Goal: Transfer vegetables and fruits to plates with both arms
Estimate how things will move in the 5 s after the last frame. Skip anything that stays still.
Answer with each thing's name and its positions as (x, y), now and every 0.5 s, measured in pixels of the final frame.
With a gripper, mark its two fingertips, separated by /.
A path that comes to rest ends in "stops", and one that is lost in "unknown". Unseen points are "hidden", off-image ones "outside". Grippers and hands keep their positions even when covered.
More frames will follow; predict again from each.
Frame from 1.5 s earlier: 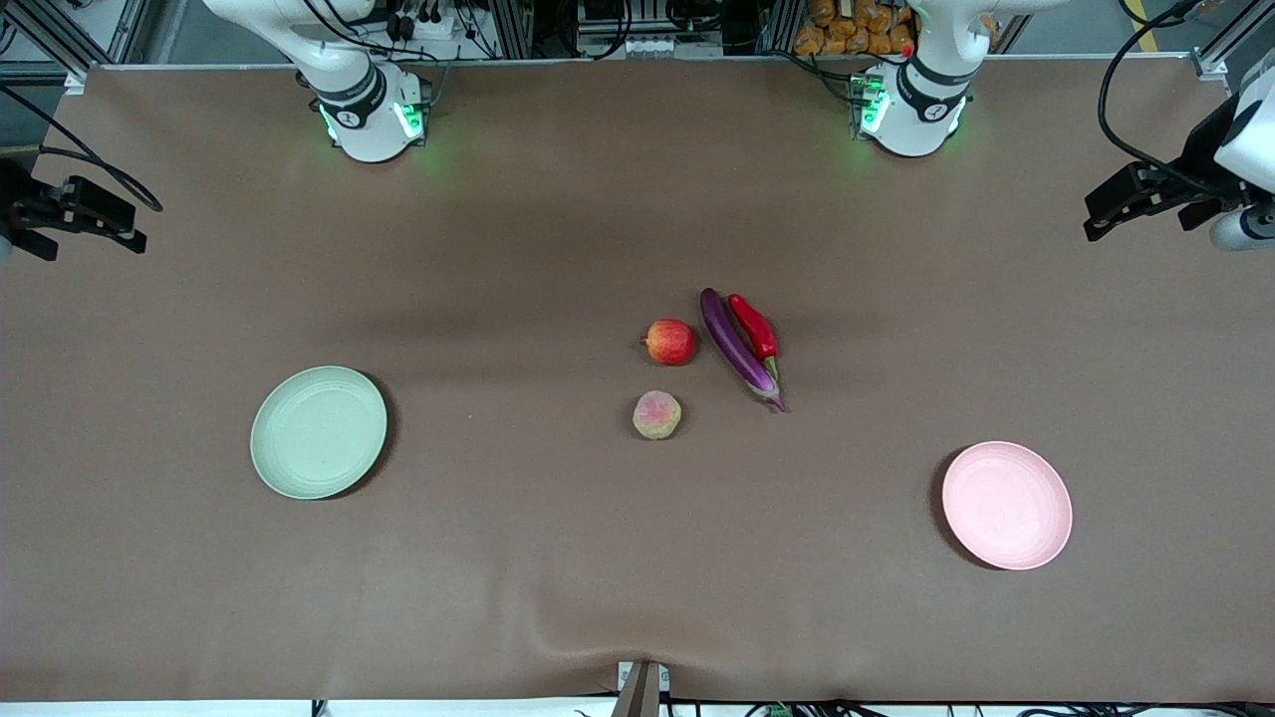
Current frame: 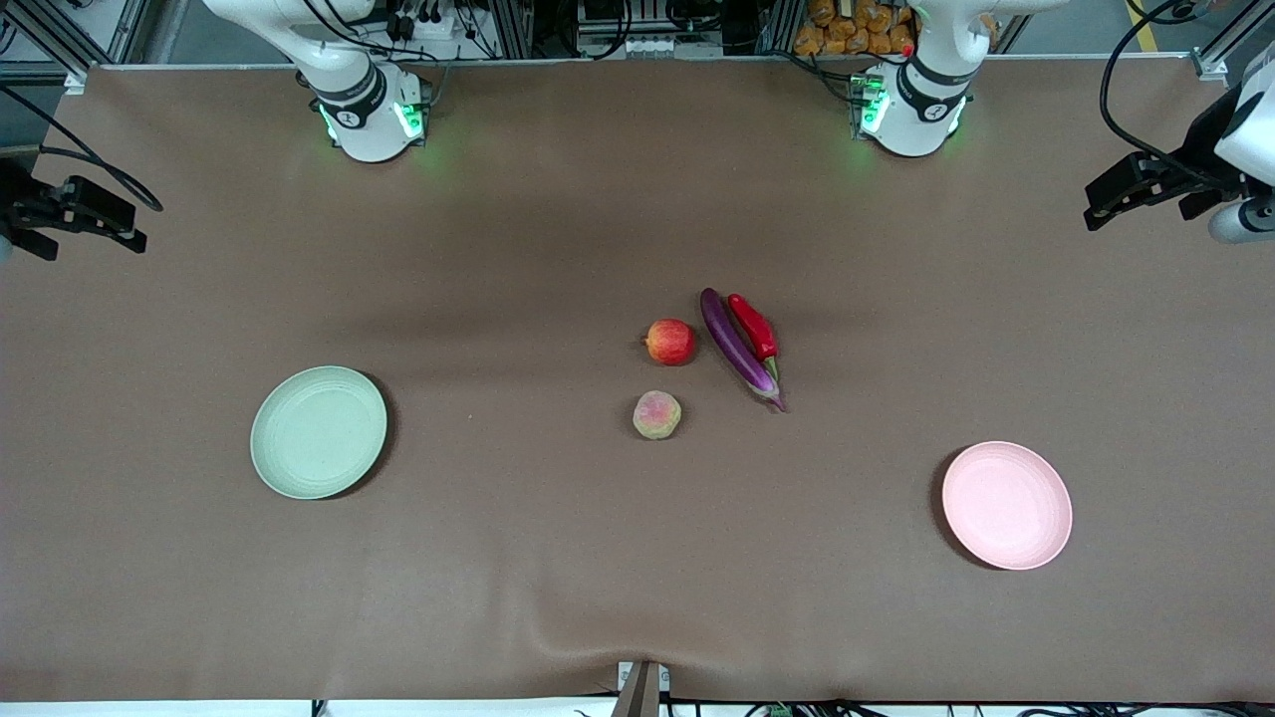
robot's left gripper: (1091, 225)/(1177, 214) (1089, 224)/(1175, 214) (1086, 224)/(1171, 213) (1081, 228)/(1166, 217) (1019, 255)/(1099, 245) (879, 303)/(944, 285) (786, 316)/(836, 292) (751, 327)/(796, 301) (746, 341)/(787, 316) stops

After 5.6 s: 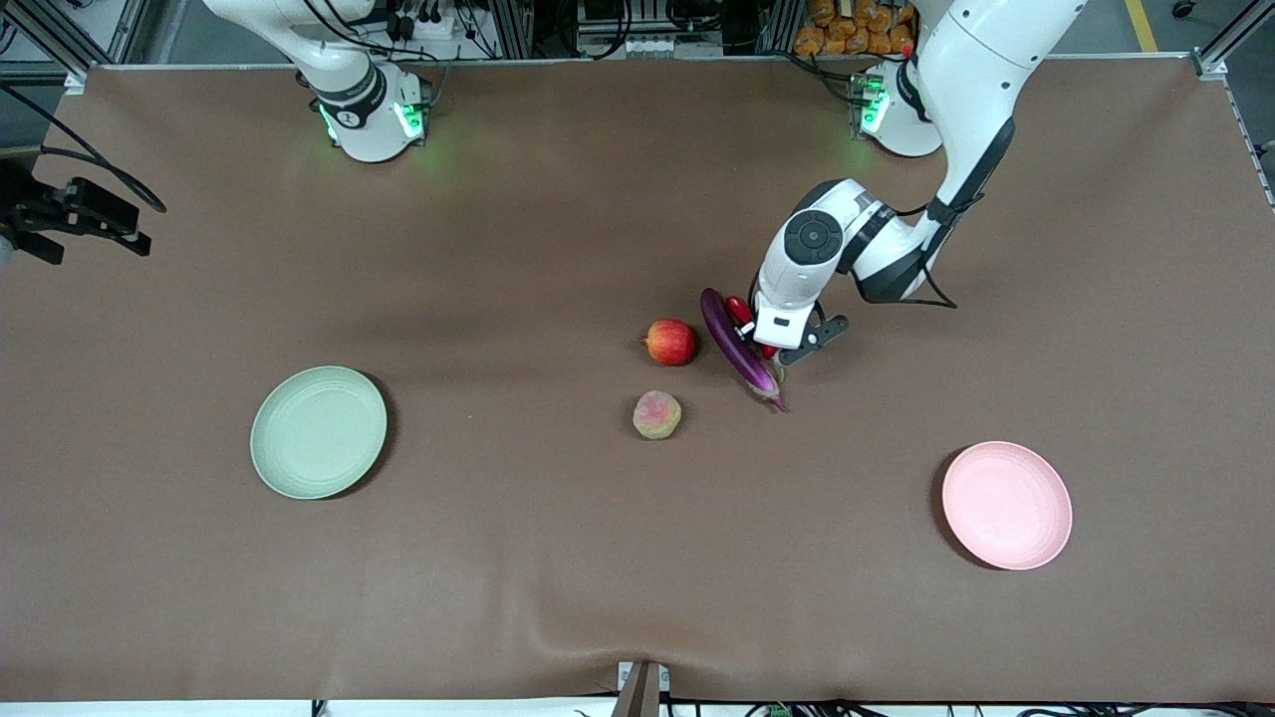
red chili pepper: (753, 331) (863, 363) (972, 396) (1022, 451) (1015, 500) (1028, 512) stops
pink-green peach: (657, 414) (657, 414) (657, 414) (657, 414) (657, 414) (657, 414) (656, 416) (624, 428) (513, 418) (342, 414) (299, 407)
robot's left gripper: (752, 338)/(769, 328) (840, 374)/(856, 364) (967, 402)/(984, 393) (1018, 464)/(1035, 456) (1014, 513)/(1028, 504) (1028, 525)/(1041, 515) (1032, 529)/(1066, 508) (1104, 497)/(1172, 482) (1076, 429)/(1151, 418) (958, 418)/(1028, 405) (847, 435)/(912, 422)
robot's right gripper: (66, 257)/(147, 249) (81, 271)/(160, 263) (164, 349)/(238, 334) (306, 428)/(372, 425) (500, 434)/(556, 452) (595, 421)/(639, 448) (626, 411)/(669, 436) (624, 423)/(655, 443) (488, 412)/(525, 433) (311, 417)/(352, 424) (273, 409)/(309, 409)

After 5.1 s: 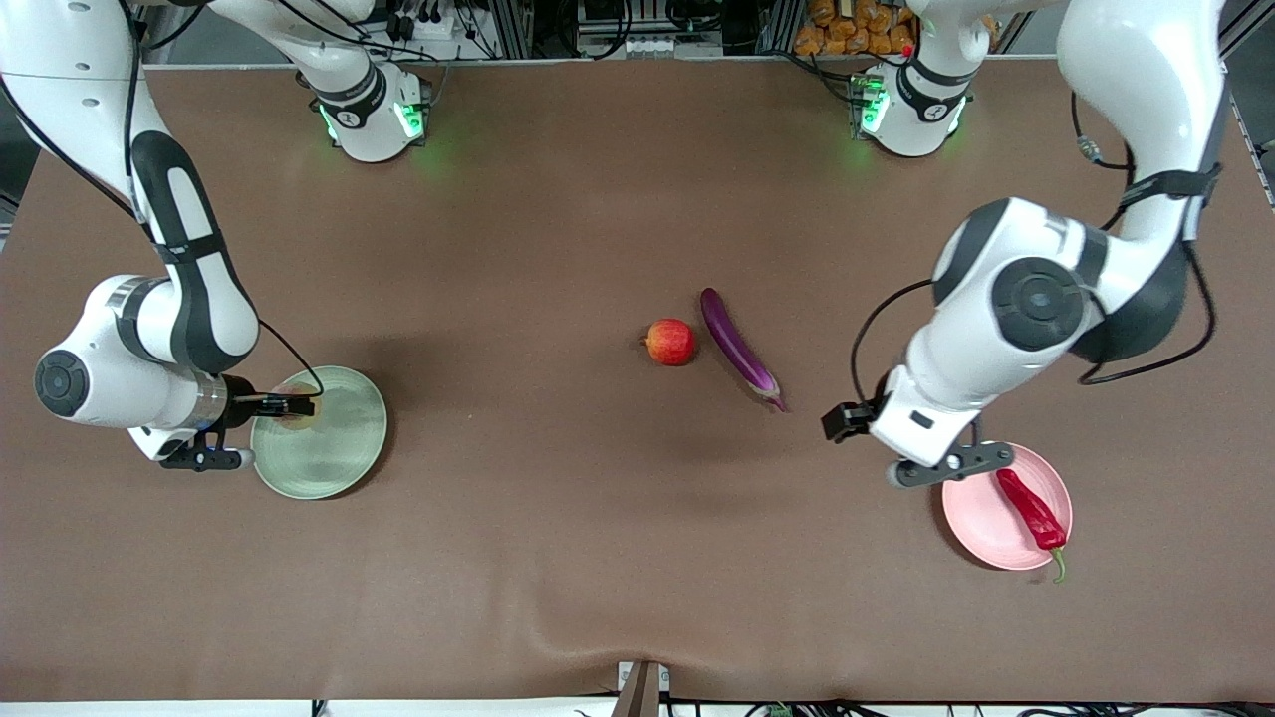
purple eggplant: (739, 349) (739, 349) (739, 349) (739, 349) (739, 349) (739, 349) (745, 353) (810, 405) (926, 461) (1029, 488) (1051, 493)
robot's left gripper: (837, 435)/(902, 422) (773, 450)/(832, 433) (729, 441)/(786, 421) (716, 394)/(766, 371) (724, 359)/(771, 339) (724, 358)/(766, 333) (734, 362)/(756, 348) (778, 418)/(796, 408) (913, 480)/(932, 471) (1043, 503)/(1066, 497) (1043, 507)/(1064, 502)
robot's right gripper: (271, 410)/(307, 410) (285, 410)/(324, 409) (292, 413)/(335, 413) (302, 411)/(353, 414) (345, 403)/(395, 417) (402, 392)/(449, 418) (447, 375)/(492, 406) (481, 365)/(523, 399) (619, 328)/(648, 371) (645, 336)/(667, 379) (659, 324)/(681, 366)

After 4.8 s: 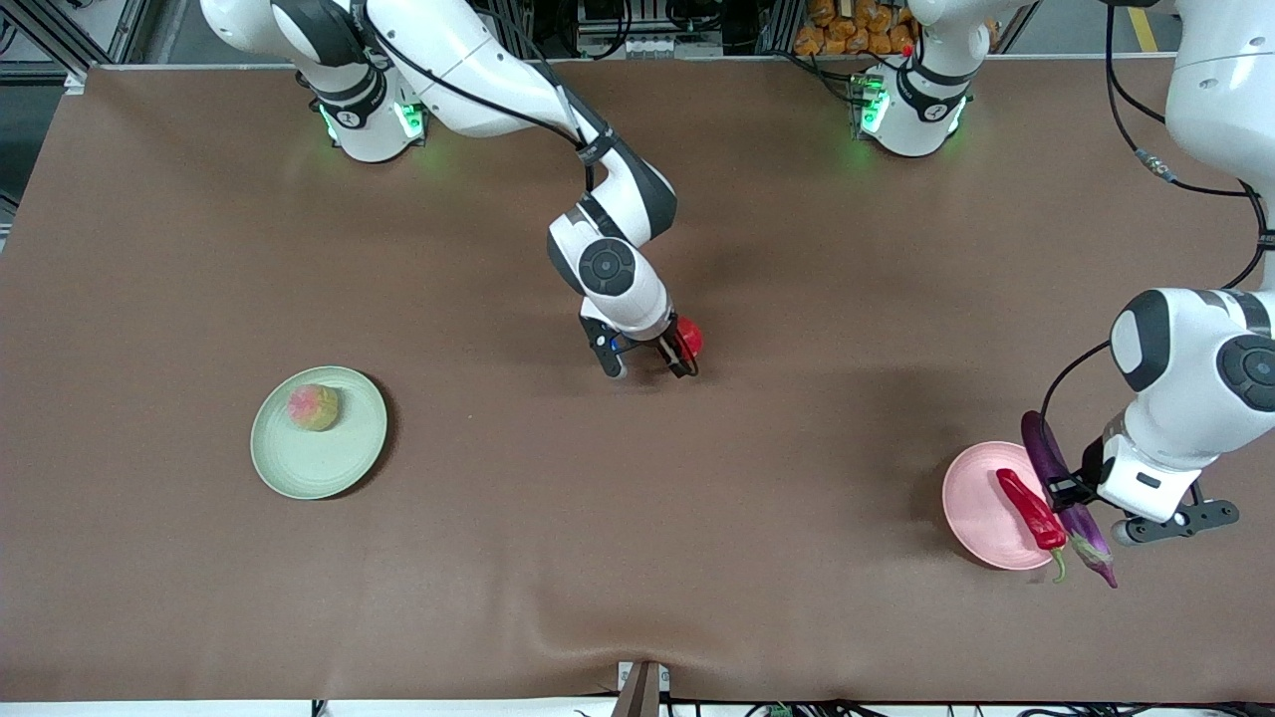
purple eggplant: (1064, 494) (1036, 491) (1008, 489) (993, 488) stops
red pomegranate: (679, 339) (698, 322) (717, 306) (727, 315) (736, 306) (727, 312) (677, 340) (509, 405) (366, 433) (310, 438) (328, 438)
robot's left gripper: (1054, 507)/(1076, 502) (1023, 504)/(1044, 500) (997, 501)/(1018, 497) (984, 502)/(1008, 497) (981, 511)/(1033, 498) (984, 508)/(1036, 495) (992, 503)/(1045, 490) (1051, 476)/(1115, 459) (1106, 445)/(1178, 426) (1126, 391)/(1206, 375) (1094, 360)/(1181, 353)
robot's right gripper: (657, 324)/(680, 365) (668, 316)/(690, 358) (675, 320)/(697, 361) (698, 312)/(720, 353) (712, 295)/(734, 336) (714, 293)/(736, 328) (676, 320)/(698, 352) (486, 393)/(520, 425) (341, 428)/(379, 445) (292, 435)/(328, 445) (297, 439)/(341, 452)

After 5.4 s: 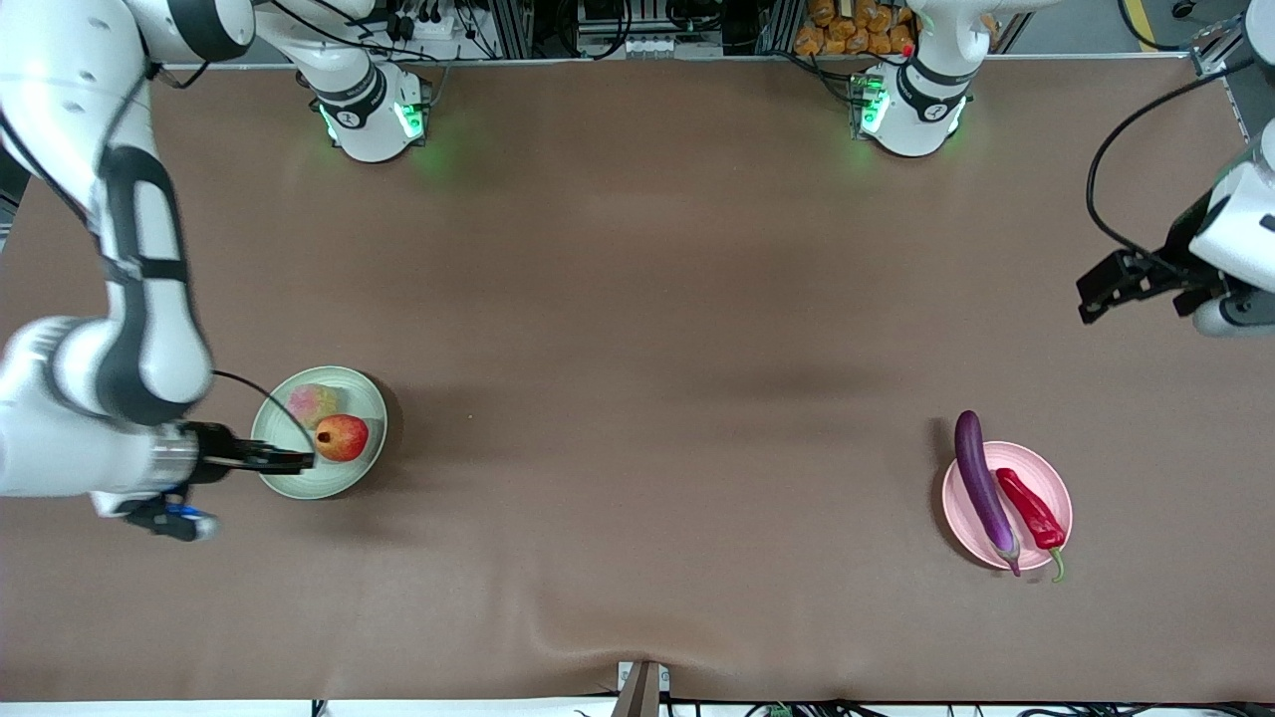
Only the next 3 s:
robot's left gripper: (1086, 316)/(1173, 309) (1098, 294)/(1186, 286) (1099, 279)/(1188, 270) (1098, 272)/(1186, 264) stops
robot's right gripper: (259, 448)/(306, 460) (124, 396)/(188, 405) (6, 301)/(103, 297) (50, 262)/(136, 258) (34, 257)/(124, 253) stops

